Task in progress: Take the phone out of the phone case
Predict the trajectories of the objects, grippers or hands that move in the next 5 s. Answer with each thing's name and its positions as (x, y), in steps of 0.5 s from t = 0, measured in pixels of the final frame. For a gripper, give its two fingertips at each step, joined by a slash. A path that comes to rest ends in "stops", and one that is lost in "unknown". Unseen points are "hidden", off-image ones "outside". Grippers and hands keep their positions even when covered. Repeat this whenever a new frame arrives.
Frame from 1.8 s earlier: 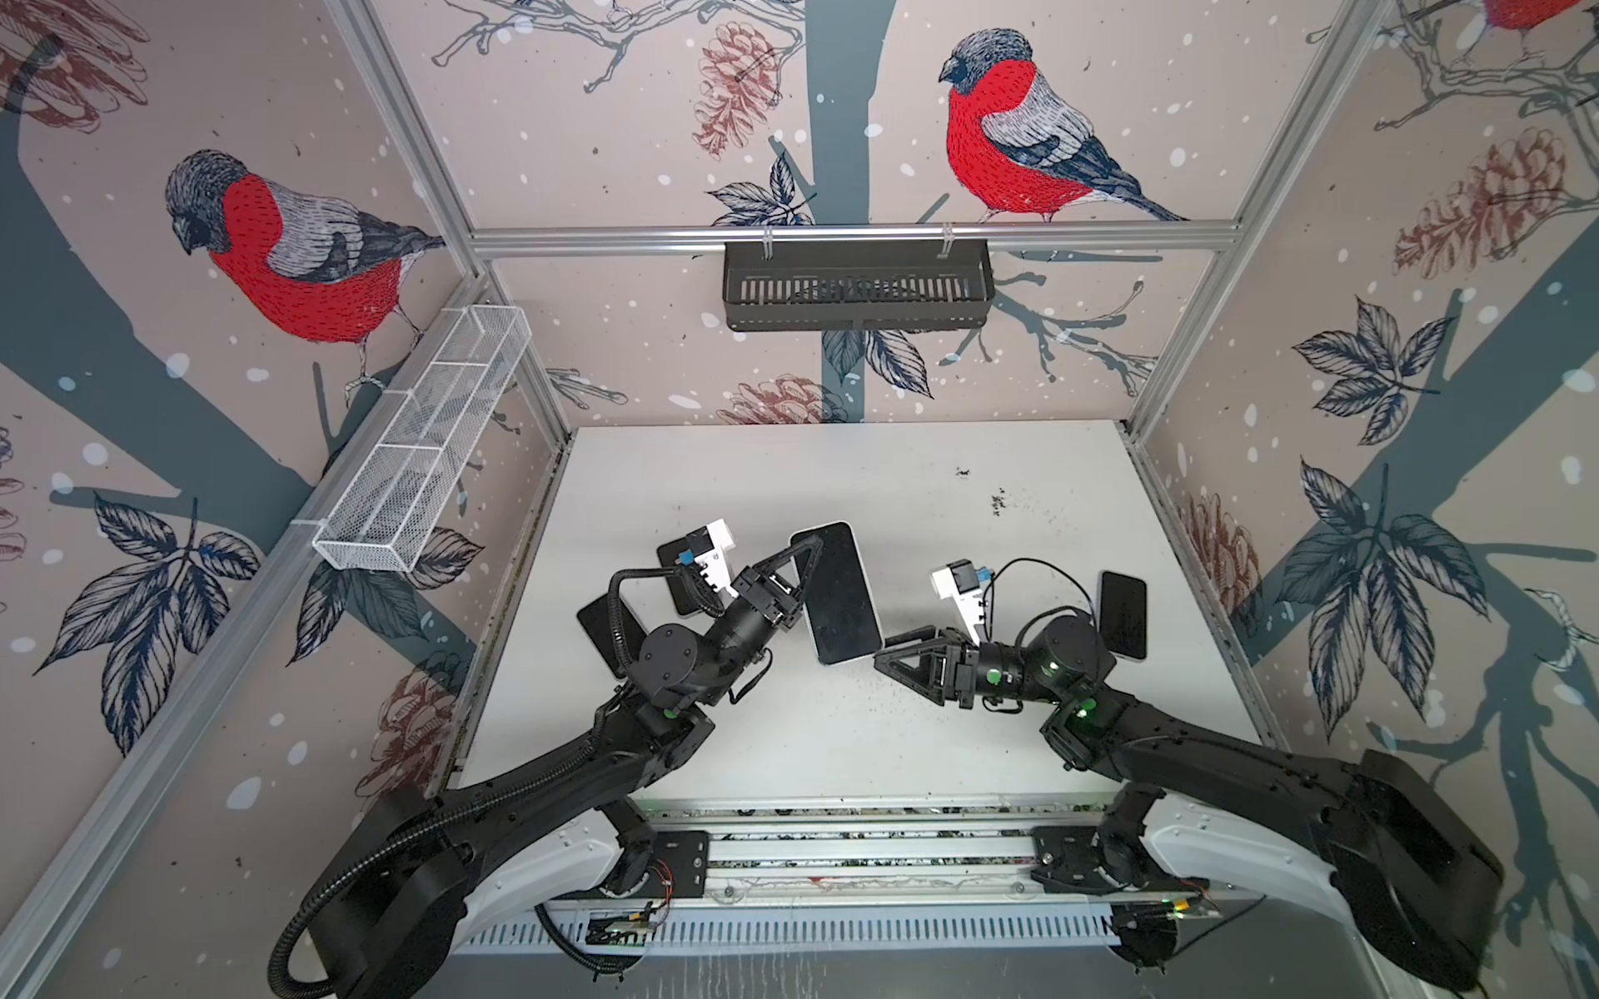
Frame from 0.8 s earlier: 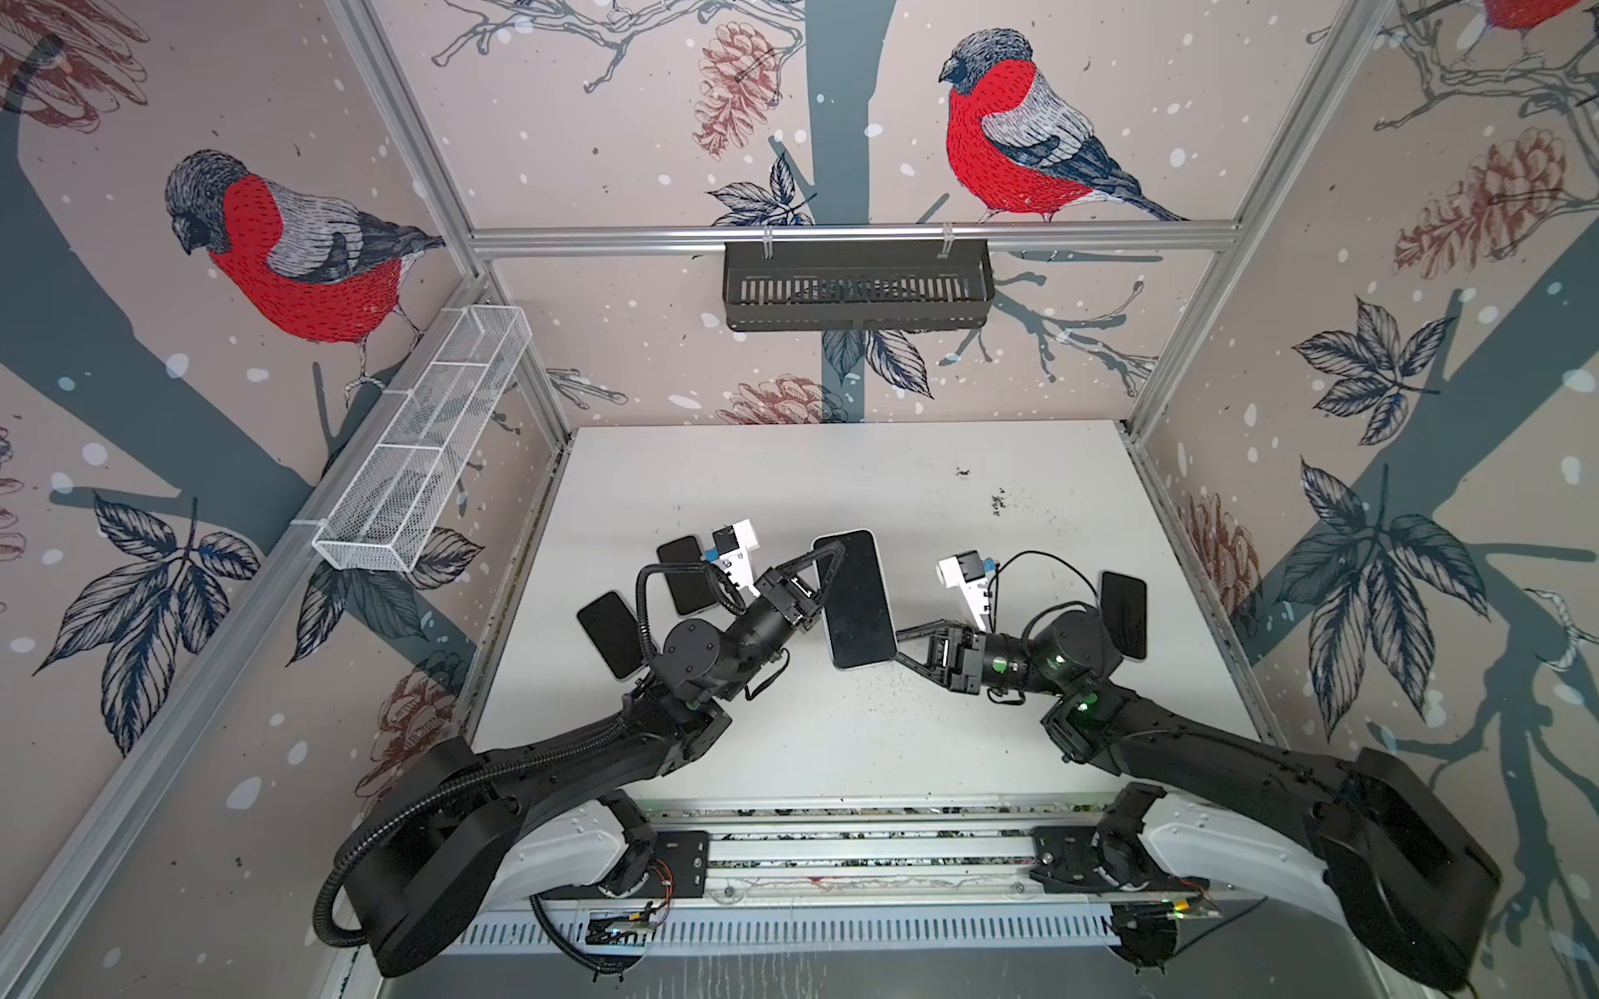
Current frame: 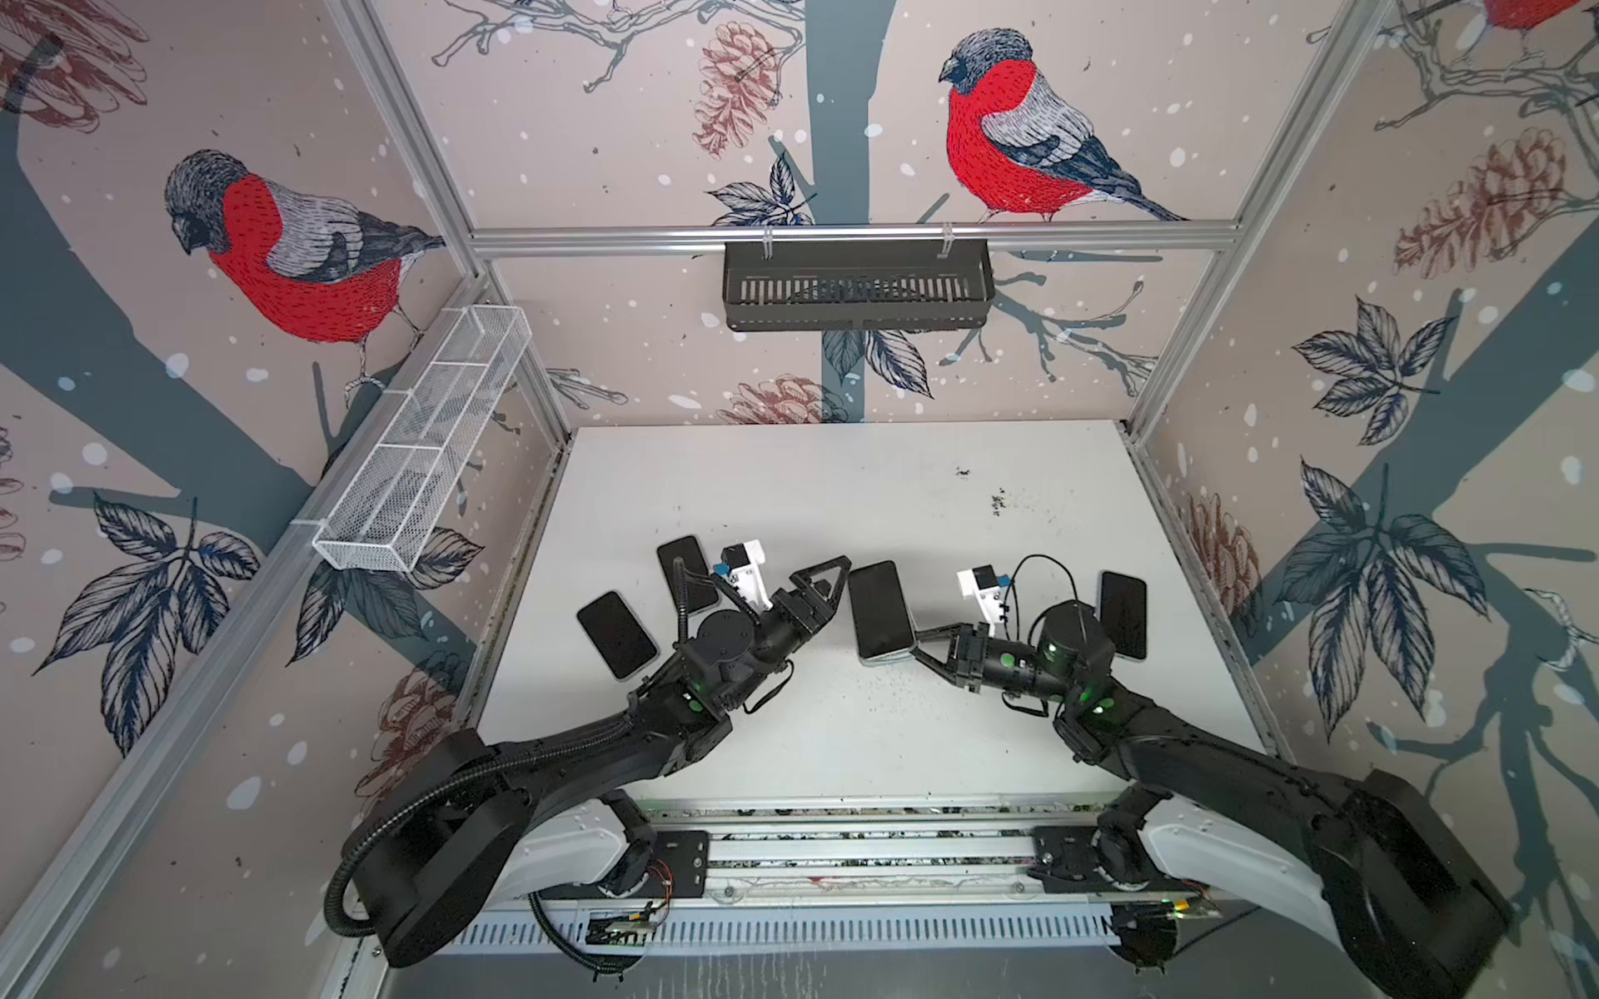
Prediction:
black smartphone: (879, 609) hidden hidden hidden hidden hidden hidden (890, 629) (867, 632) (845, 640) (847, 663)
light blue phone case: (879, 614) (893, 624) (906, 634) (918, 642) stops
left gripper: (847, 559)/(844, 579) (873, 583)/(877, 607) (899, 606)/(910, 635) (921, 624)/(938, 656) (927, 625)/(942, 655) (929, 627)/(942, 656) (921, 627)/(934, 656) (888, 629)/(905, 653) (855, 638)/(877, 654) (828, 654)/(855, 662) (832, 684)/(860, 686)
right gripper: (909, 634)/(912, 652) (920, 640)/(922, 655) (931, 645)/(932, 659) (940, 650)/(940, 662) (942, 653)/(942, 665) (940, 658)/(942, 669) (937, 663)/(939, 673) stops

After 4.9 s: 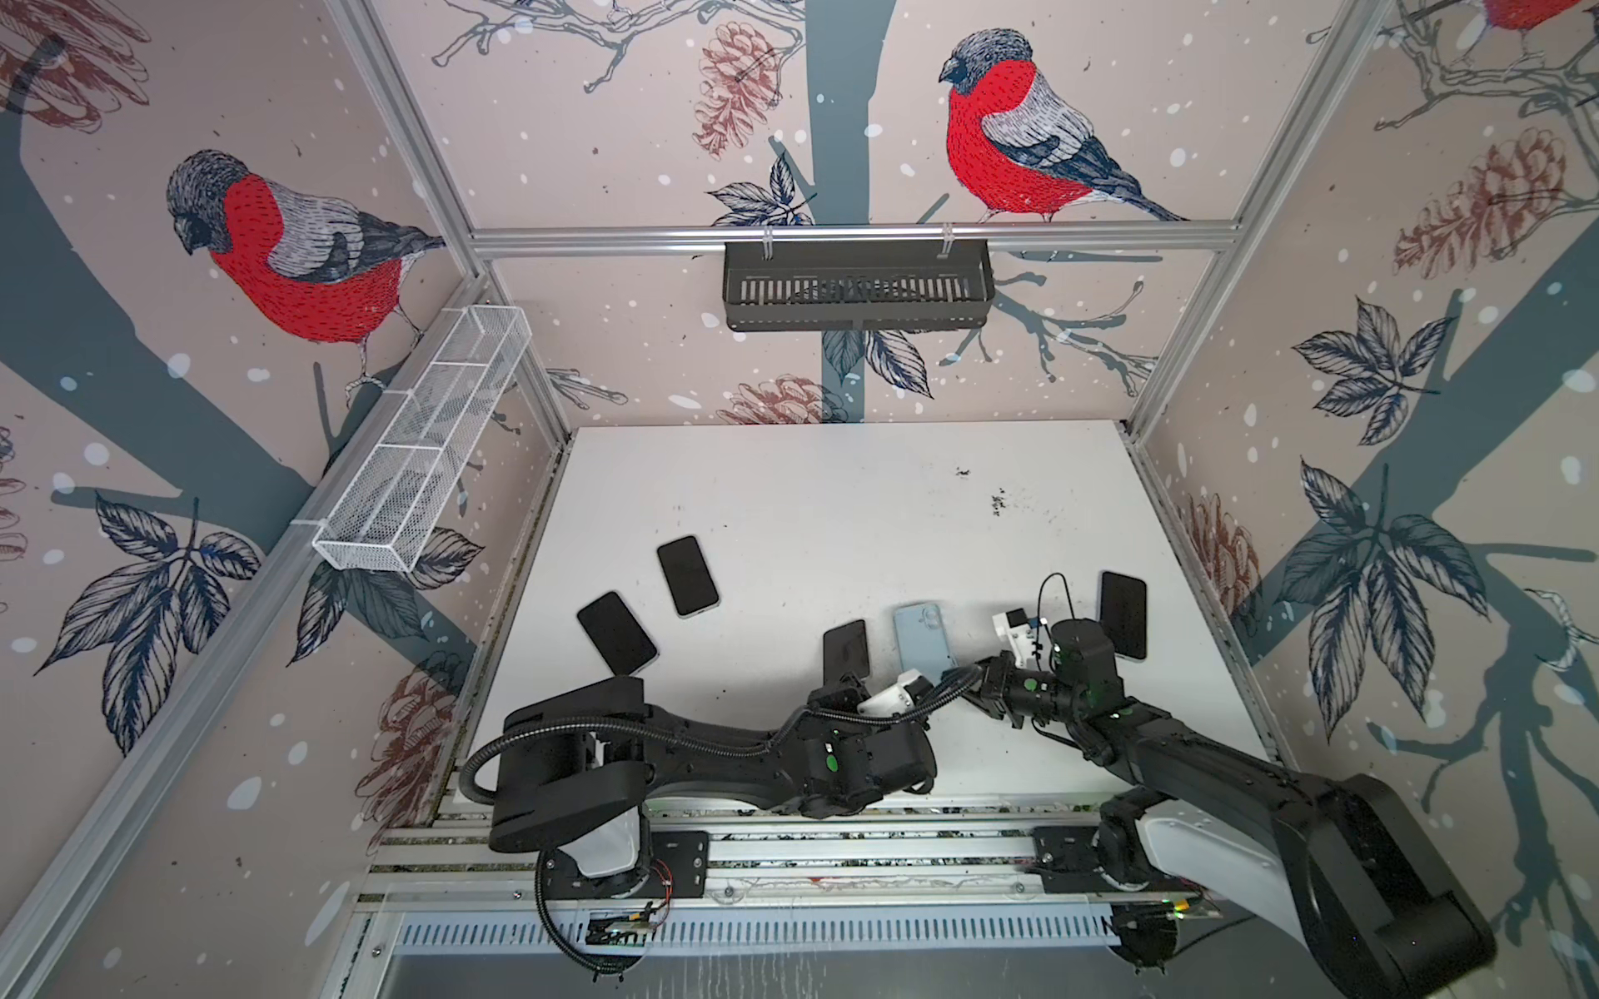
black smartphone: (847, 662) (849, 667) (849, 664) (847, 668) (818, 673) (779, 679) stops
light blue phone case: (922, 647) (917, 652) (909, 659) (898, 661) (865, 671) (824, 677) (828, 679) (834, 684) (832, 684) (817, 677) (817, 677)
left gripper: (832, 682)/(859, 684) (832, 692)/(862, 692) (802, 687)/(839, 662) (770, 642)/(854, 653) (743, 655)/(844, 669) (736, 657)/(841, 666) (726, 659)/(832, 660) (719, 659)/(821, 657) (715, 659)/(815, 662) (705, 662)/(804, 664) (735, 624)/(777, 644)
right gripper: (944, 672)/(947, 682) (939, 677)/(939, 684) (929, 684)/(932, 694) (916, 686)/(918, 693) (883, 694)/(886, 702) (846, 700)/(848, 712) (838, 694)/(843, 713) (834, 694)/(839, 714) (832, 692)/(832, 727) (817, 684)/(817, 724) (837, 692)/(859, 737)

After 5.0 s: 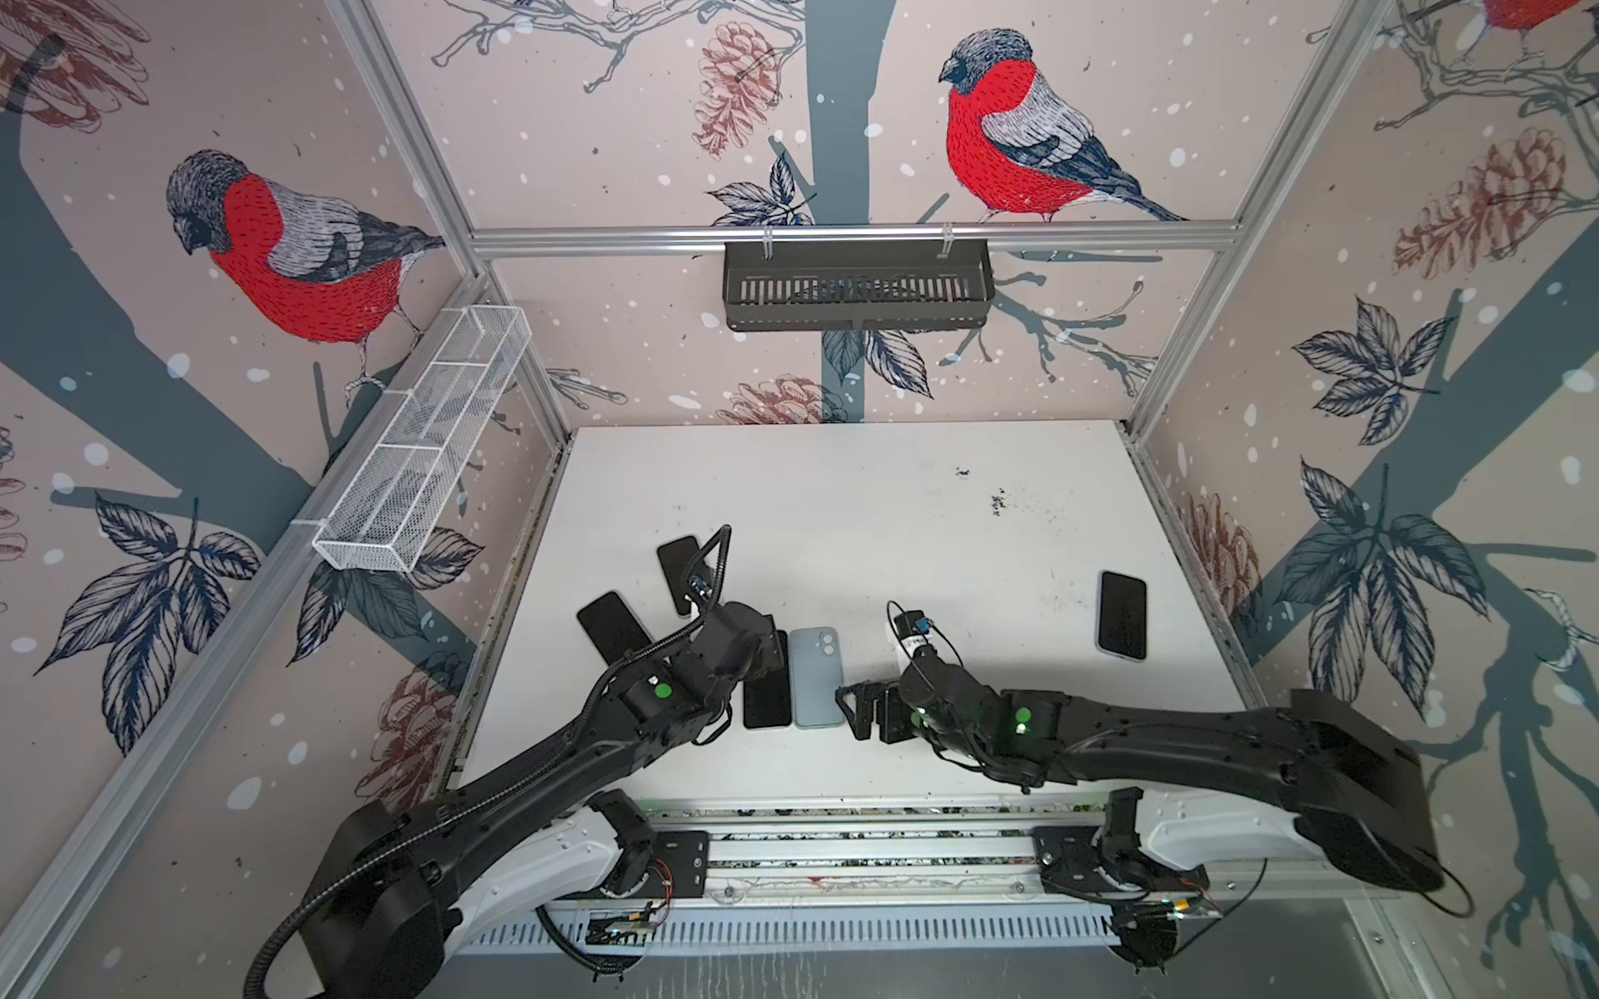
black smartphone with pale case: (687, 574) hidden (687, 574) (687, 574) (687, 574) (688, 575) (698, 587) (714, 591) (729, 594) stops
left gripper: (735, 624)/(777, 644) (710, 597)/(750, 599) (688, 597)/(735, 583) (681, 590)/(725, 577) (677, 574)/(719, 564) (672, 570)/(715, 560) (675, 579)/(723, 567) (689, 577)/(734, 563) (702, 574)/(744, 559) (706, 579)/(751, 568) (710, 584)/(758, 577)
right gripper: (837, 692)/(859, 737) (862, 698)/(893, 751) (867, 704)/(899, 758) (865, 705)/(897, 758) (859, 701)/(892, 754) (857, 693)/(890, 743) (863, 674)/(893, 721) (833, 667)/(867, 709) (804, 659)/(842, 697) stops

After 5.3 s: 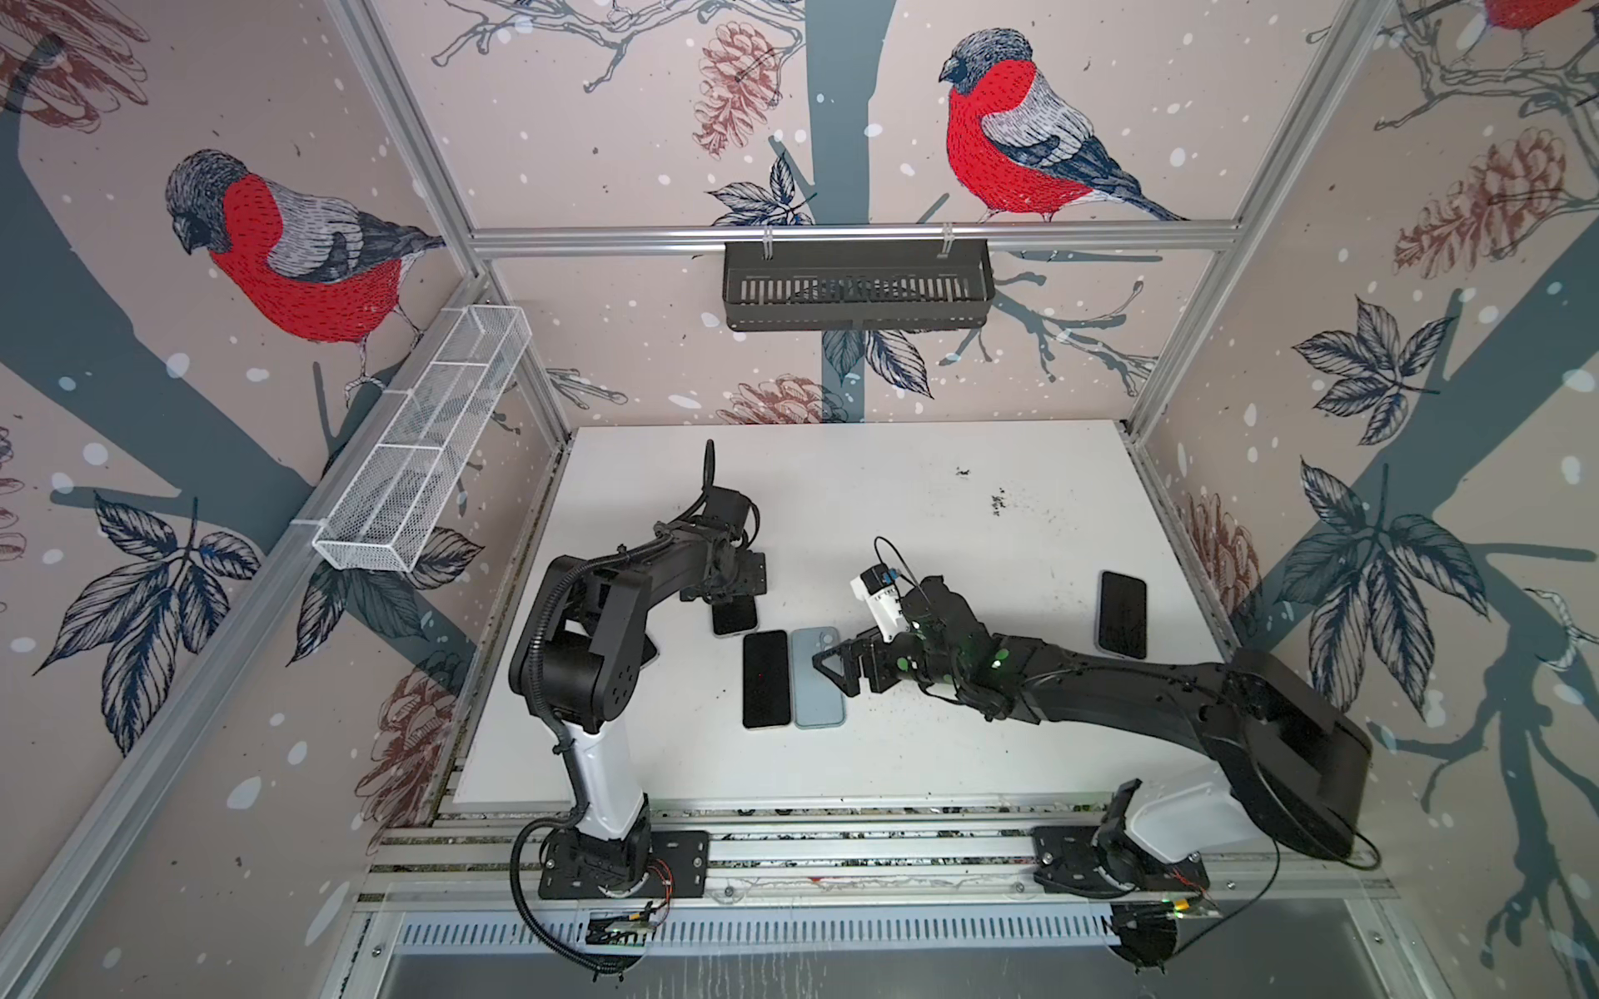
black smartphone with pale case: (732, 594) (726, 594) (720, 595) (720, 597) (720, 584) (717, 584) (717, 584) (721, 582) (716, 582) (743, 572) (770, 582)
left gripper: (712, 587)/(762, 582) (703, 582)/(752, 577) (695, 577)/(742, 572) (695, 579)/(742, 574) (692, 569)/(740, 564) (696, 567)/(744, 564) (699, 583)/(751, 582) (702, 583)/(752, 583) (694, 582)/(744, 582) (744, 558)/(766, 574) (778, 571)/(790, 594)

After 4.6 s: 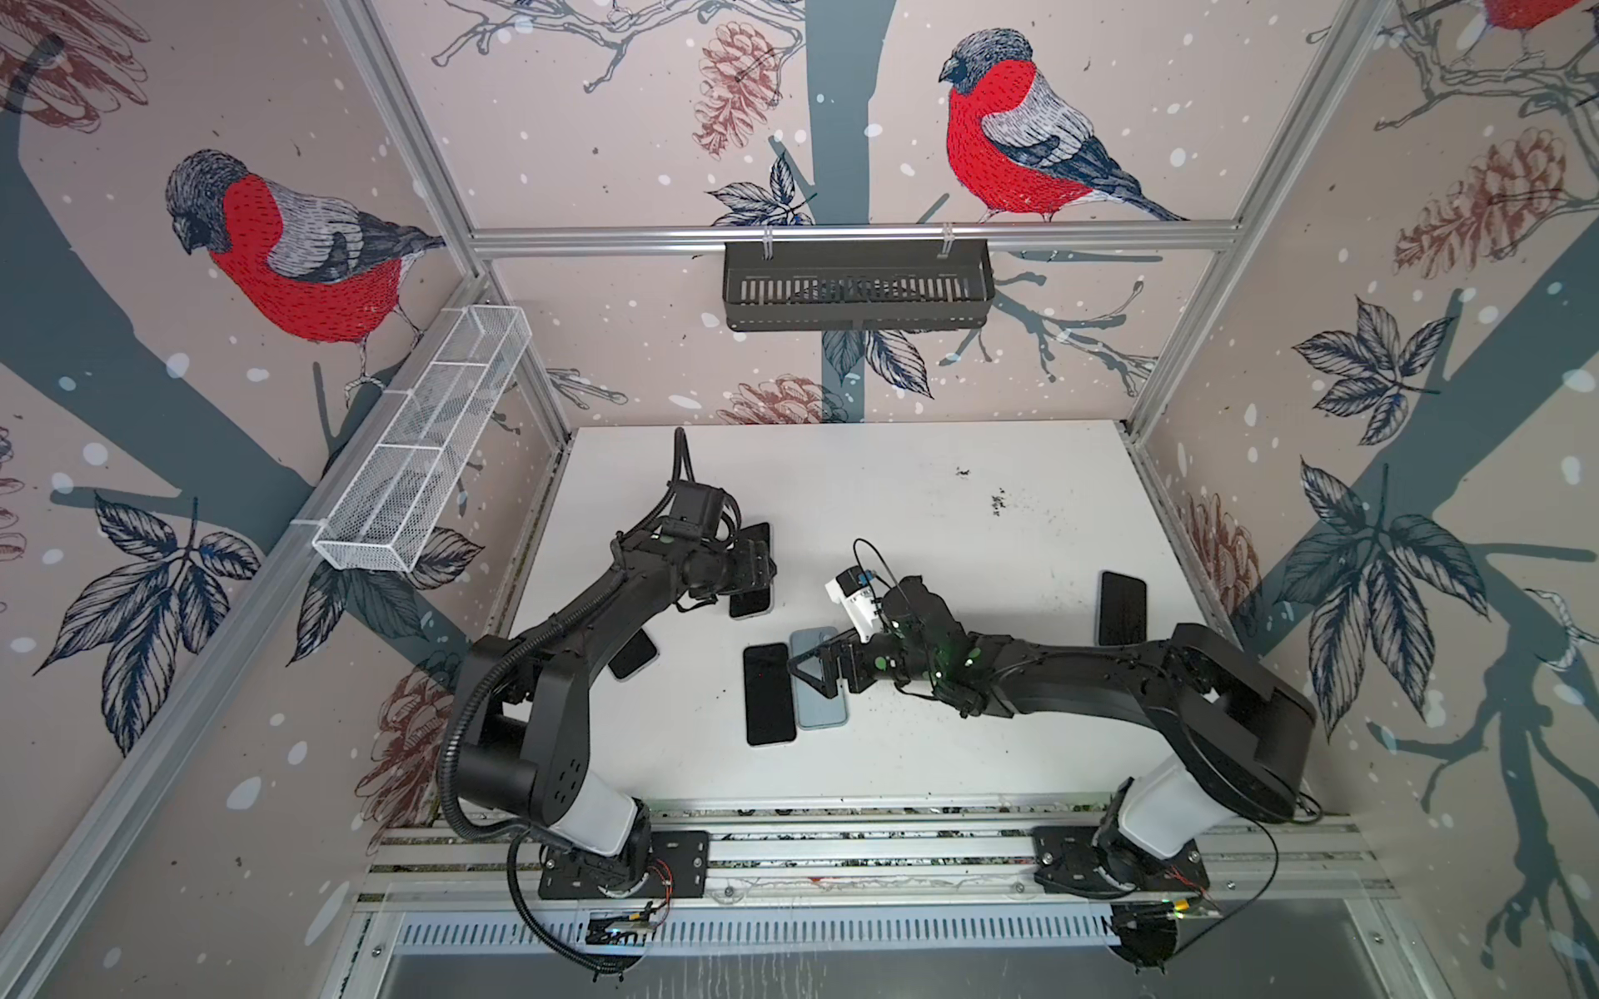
black smartphone with pale case: (750, 569) (775, 586) (799, 602) (867, 577) (927, 602) (902, 644) (899, 649) (887, 602) (879, 564) (889, 559) (897, 558)
left gripper: (757, 552)/(772, 572) (783, 576)/(794, 599) (809, 599)/(817, 627) (847, 574)/(842, 599) (847, 592)/(867, 647) (882, 607)/(882, 647) (877, 627)/(887, 644) (866, 595)/(863, 614) (858, 569)/(846, 590) (864, 568)/(853, 591) (870, 568)/(860, 593)
right gripper: (790, 664)/(832, 697) (802, 642)/(828, 674) (815, 619)/(824, 652) (877, 602)/(884, 624) (927, 622)/(934, 639) (897, 654)/(904, 672) (902, 662)/(904, 677) (935, 615)/(922, 634) (961, 580)/(938, 601) (954, 594)/(942, 609) (949, 601)/(944, 612)

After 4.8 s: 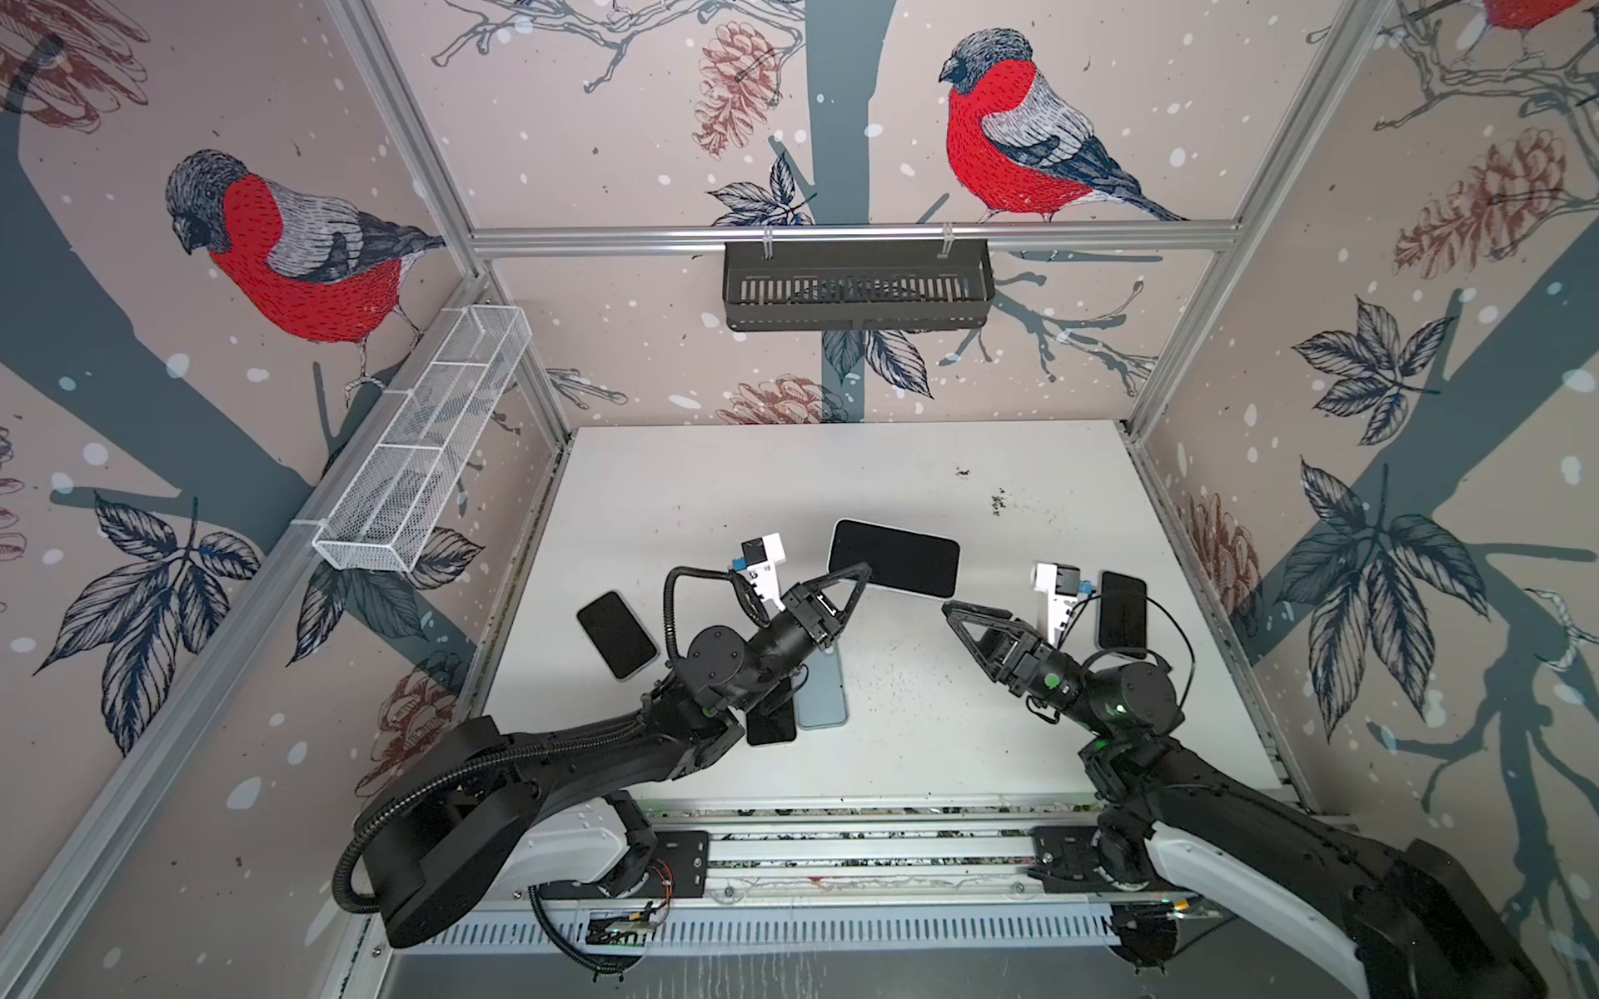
black smartphone with pale case: (894, 557) (902, 559) (916, 569) (929, 578) (930, 580) (901, 574) (869, 571) stops
left gripper: (867, 567)/(857, 592) (874, 569)/(864, 594) (886, 576)/(876, 600) (897, 583)/(887, 606) (899, 585)/(889, 608) (874, 581)/(863, 605) (843, 579)/(833, 603) stops
right gripper: (949, 602)/(944, 614) (949, 599)/(944, 609) (964, 612)/(957, 621) (979, 624)/(969, 632) (985, 622)/(968, 633) (974, 598)/(955, 613) (944, 594)/(938, 617) (927, 607)/(924, 626) (925, 603)/(919, 615) (928, 591)/(921, 606) (934, 574)/(929, 596)

